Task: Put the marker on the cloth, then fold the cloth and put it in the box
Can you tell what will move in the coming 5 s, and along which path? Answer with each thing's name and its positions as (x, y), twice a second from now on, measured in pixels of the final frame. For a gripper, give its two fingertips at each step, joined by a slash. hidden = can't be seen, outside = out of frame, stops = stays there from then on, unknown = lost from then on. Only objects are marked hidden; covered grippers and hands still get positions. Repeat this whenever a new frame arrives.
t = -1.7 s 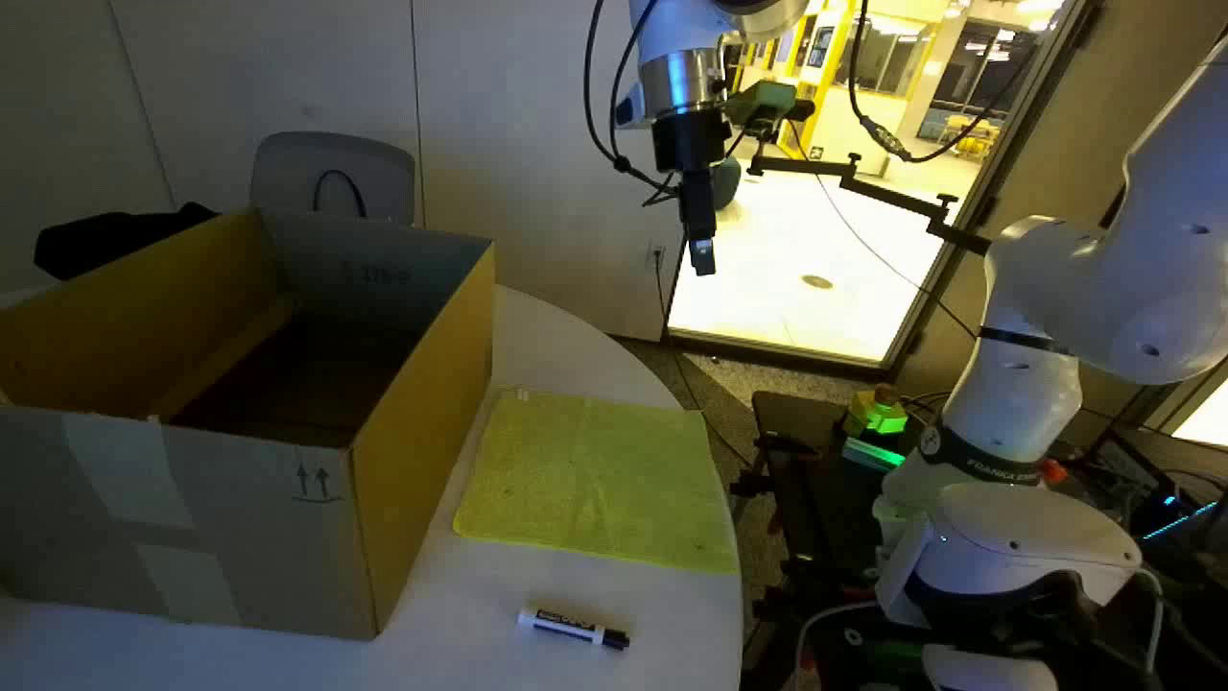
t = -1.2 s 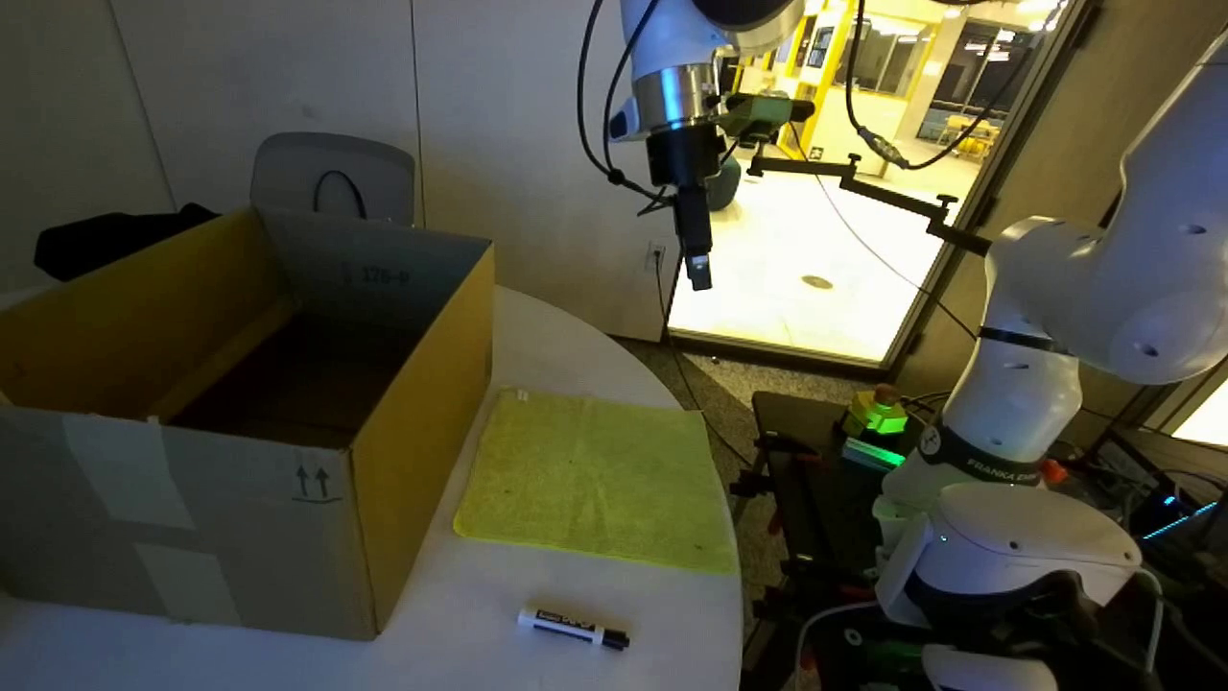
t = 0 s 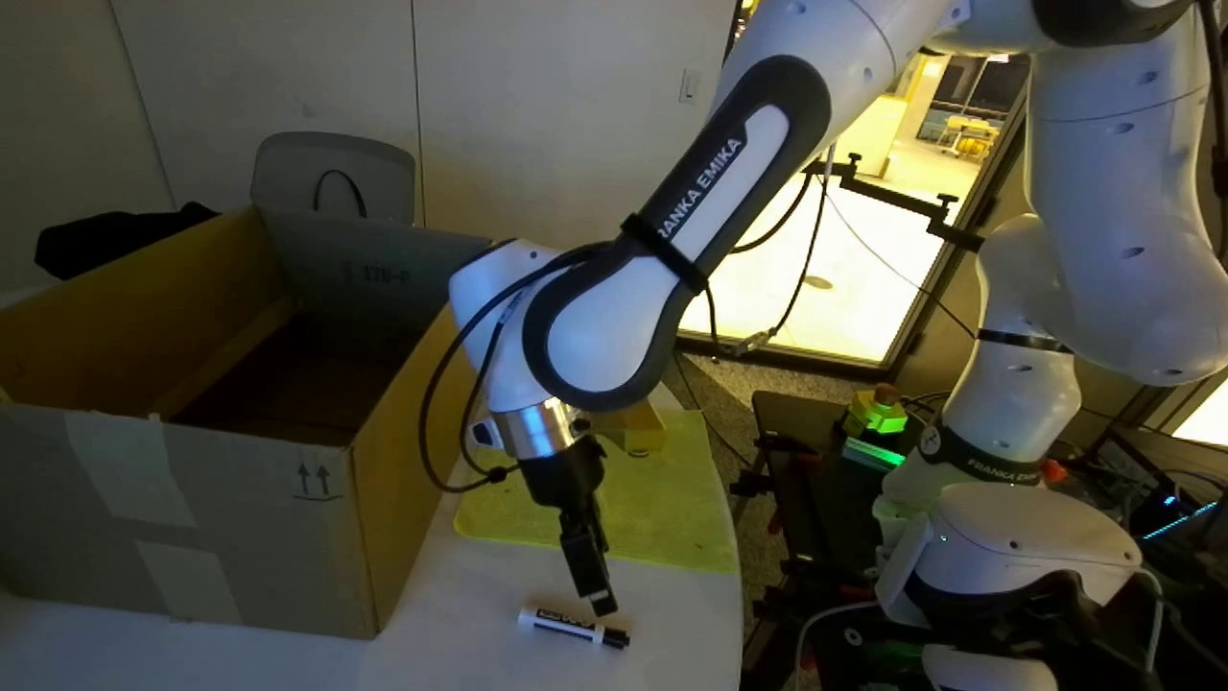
black and white marker: (574, 628) (574, 628) (574, 628) (574, 628) (575, 628) (584, 601) (588, 527) (595, 479) (609, 478) stops
gripper: (601, 549)/(609, 604) (570, 579)/(568, 641) (567, 582)/(563, 650) (570, 587)/(569, 656) (573, 618)/(574, 647) (589, 606)/(590, 626) (584, 511)/(583, 526) (600, 467)/(596, 479) (612, 471)/(608, 483) (619, 466)/(613, 486) (611, 449)/(596, 490)

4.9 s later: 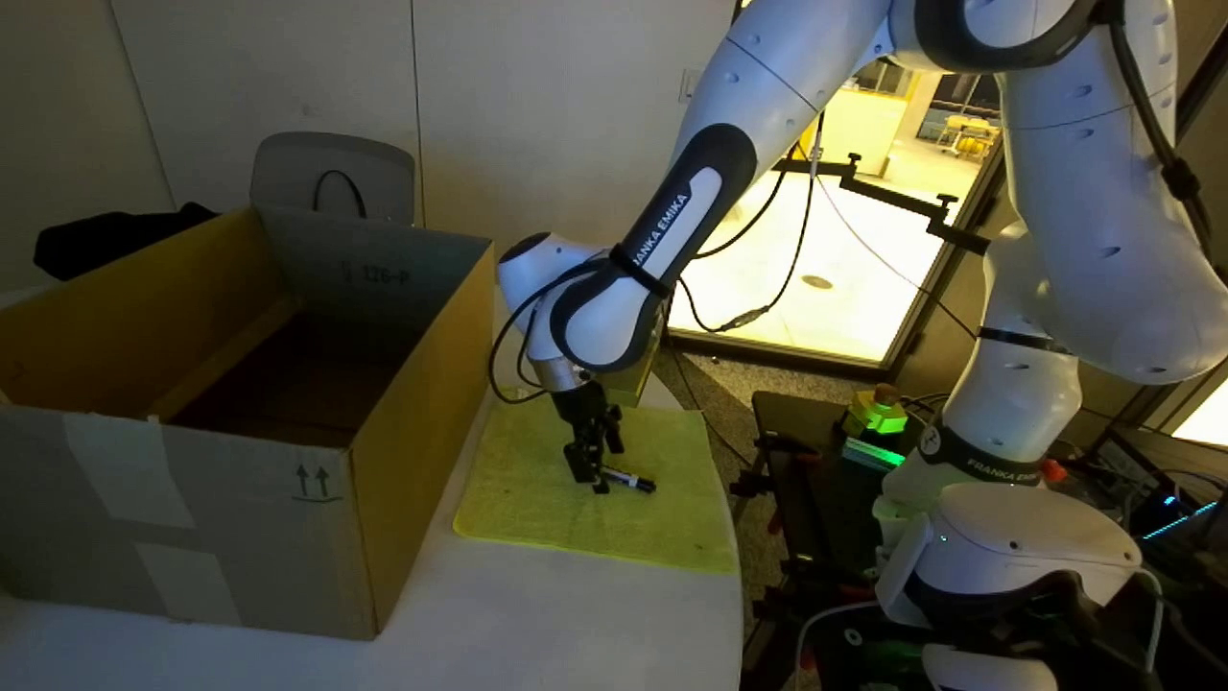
gripper: (618, 452)/(605, 489) (578, 464)/(560, 509) (542, 497)/(520, 546) (537, 510)/(513, 559) (533, 527)/(519, 557) (535, 539)/(534, 540) (548, 492)/(547, 494) (559, 433)/(558, 435) (580, 426)/(574, 434) (594, 411)/(573, 434) (621, 400)/(594, 423)

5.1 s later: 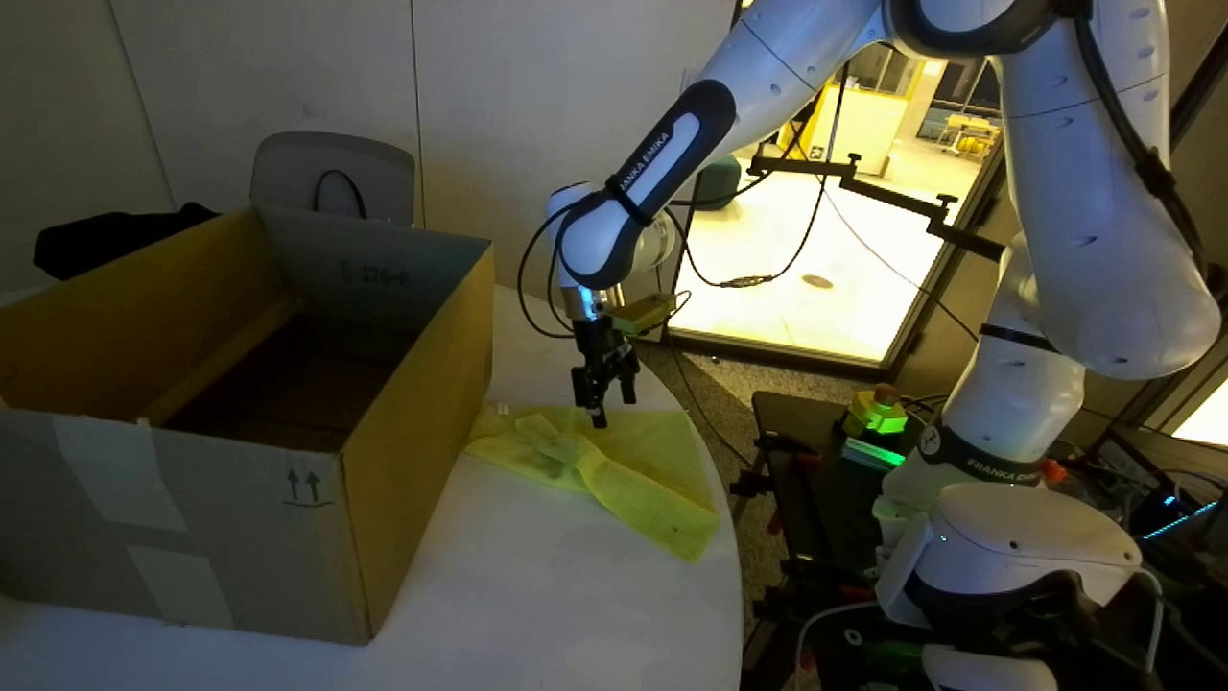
yellow cloth: (604, 468) (604, 468) (605, 468) (606, 467) (607, 465) (608, 463) (602, 459) (588, 456) (582, 468) (578, 479) (578, 480)
gripper: (631, 403)/(605, 426) (665, 419)/(640, 444) (684, 428)/(659, 455) (680, 436)/(657, 463) (676, 440)/(660, 462) (666, 453)/(663, 459) (645, 444)/(644, 447) (609, 445)/(608, 448) (576, 484)/(574, 494) (551, 487)/(546, 523) (549, 481)/(550, 524)

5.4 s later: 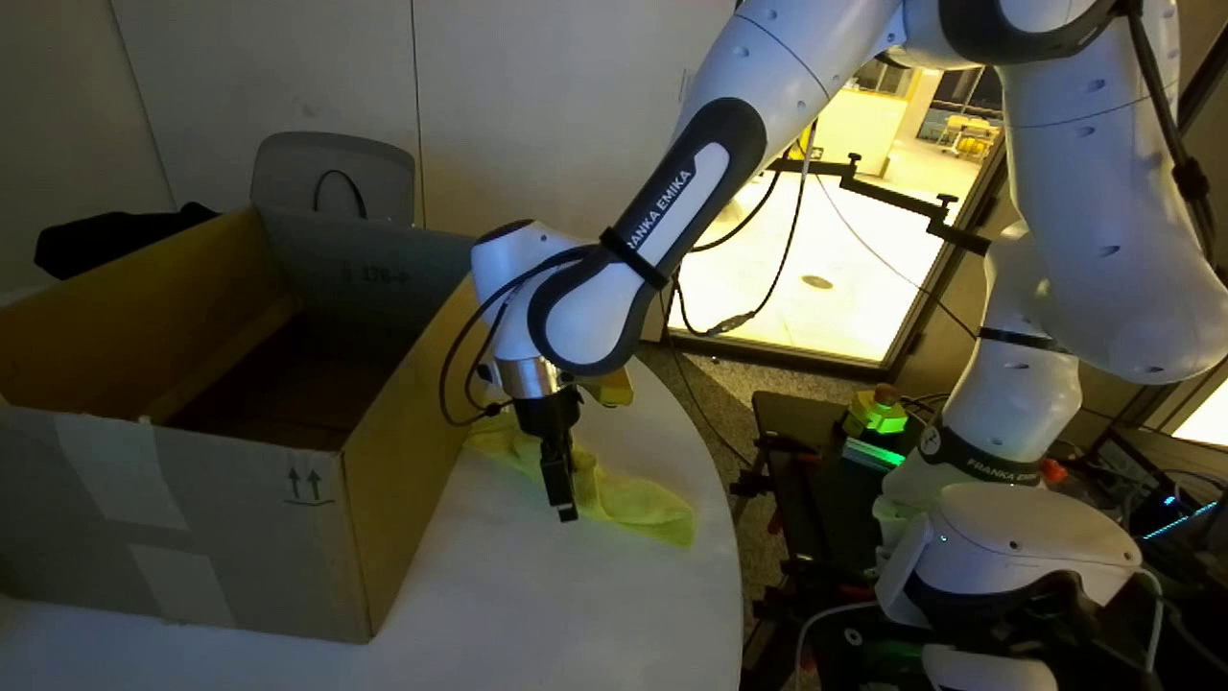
yellow cloth: (579, 480) (581, 478) (585, 480) (585, 478) (585, 476) (585, 476) (585, 476) (585, 473) (585, 466) (585, 451) (586, 394)
gripper: (568, 474)/(570, 516) (582, 462)/(586, 504) (578, 486)/(587, 532) (570, 492)/(581, 541) (588, 459)/(590, 505) (616, 458)/(611, 502) (613, 462)/(600, 505) (615, 472)/(598, 514) (609, 481)/(601, 499) (604, 469)/(600, 476) (606, 390)/(603, 396)

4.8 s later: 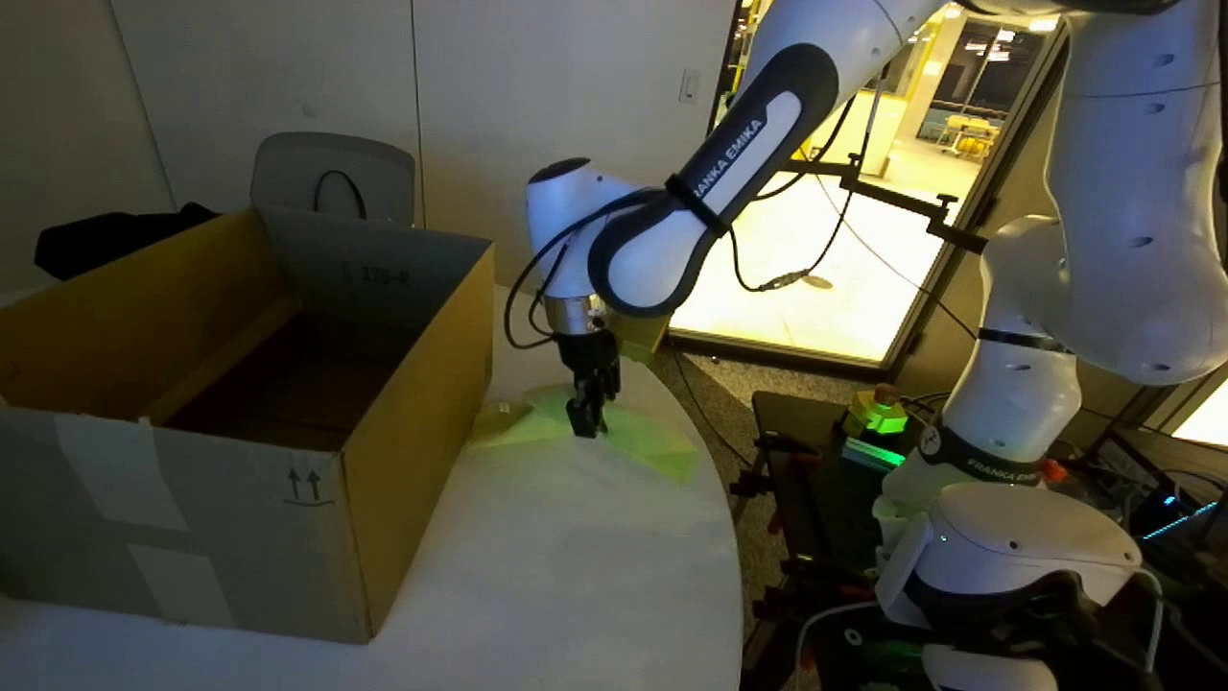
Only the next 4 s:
yellow cloth: (585, 430) (587, 340) (499, 292) (404, 246) (339, 226) (334, 396) (334, 409) stops
gripper: (605, 428)/(602, 435) (596, 327)/(592, 333) (516, 222)/(509, 226) (396, 177)/(386, 178) (345, 197)/(323, 201) (380, 196)/(334, 213) (438, 183)/(398, 202) (555, 223)/(533, 241) (650, 294)/(641, 318)

